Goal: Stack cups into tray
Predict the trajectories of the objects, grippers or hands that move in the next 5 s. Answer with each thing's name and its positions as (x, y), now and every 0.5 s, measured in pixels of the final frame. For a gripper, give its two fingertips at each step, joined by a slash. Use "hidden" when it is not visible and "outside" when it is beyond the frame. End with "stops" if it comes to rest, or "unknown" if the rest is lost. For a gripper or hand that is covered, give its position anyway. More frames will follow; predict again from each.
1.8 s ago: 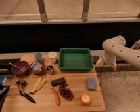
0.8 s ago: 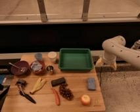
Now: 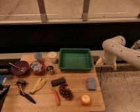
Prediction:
robot's right gripper: (97, 66)/(113, 68) (97, 66)/(113, 68) (84, 64)/(100, 64) (72, 64)/(87, 63) (73, 64)/(88, 63) (67, 64)/(81, 62) (51, 65)/(65, 60) (46, 67)/(60, 61) (42, 68)/(55, 61) (31, 73)/(44, 66) (34, 77)/(47, 70)

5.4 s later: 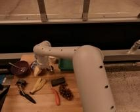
small steel cup: (50, 70) (51, 70) (51, 71) (51, 71) (51, 67) (52, 59) (53, 50) (53, 48) (53, 51) (54, 53) (53, 55)
robot's right gripper: (36, 77)/(49, 70) (39, 77)/(50, 71) (45, 75)/(50, 73) (47, 73)/(48, 73) (46, 69)/(47, 69) (45, 61)/(46, 61) (48, 53)/(49, 52) (47, 49)/(48, 49) (49, 53)/(50, 53) (49, 56)/(51, 55) (45, 59)/(52, 54)

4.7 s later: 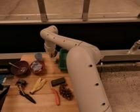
small steel cup: (54, 54) (52, 56) (52, 58) (53, 58) (53, 58) (53, 58) (54, 58) (54, 58) (53, 59) (52, 52) (59, 45)
white paper cup: (53, 57) (52, 58) (53, 58) (53, 58) (53, 58) (53, 58) (54, 58) (54, 58) (53, 59) (52, 52) (59, 45)
robot's right gripper: (48, 57)/(52, 54) (42, 60)/(52, 53) (41, 60)/(52, 53) (42, 59)/(53, 52) (42, 61)/(52, 54) (42, 64)/(52, 57) (44, 63)/(53, 58) (48, 62)/(51, 60) (48, 60)/(50, 59) (46, 54)/(48, 53) (51, 47)/(54, 45)

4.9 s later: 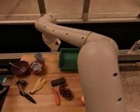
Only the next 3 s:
small steel cup: (56, 45) (72, 44) (77, 51) (73, 58) (71, 60) (69, 61) (69, 61)
white paper cup: (56, 45) (72, 45) (77, 51) (73, 58) (71, 60) (69, 61) (69, 61)
robot's right gripper: (50, 48)/(52, 46) (65, 45)/(68, 44) (72, 52)/(74, 51) (67, 58)/(70, 57) (62, 62)/(71, 59) (60, 63)/(70, 59) (56, 60)/(67, 56)

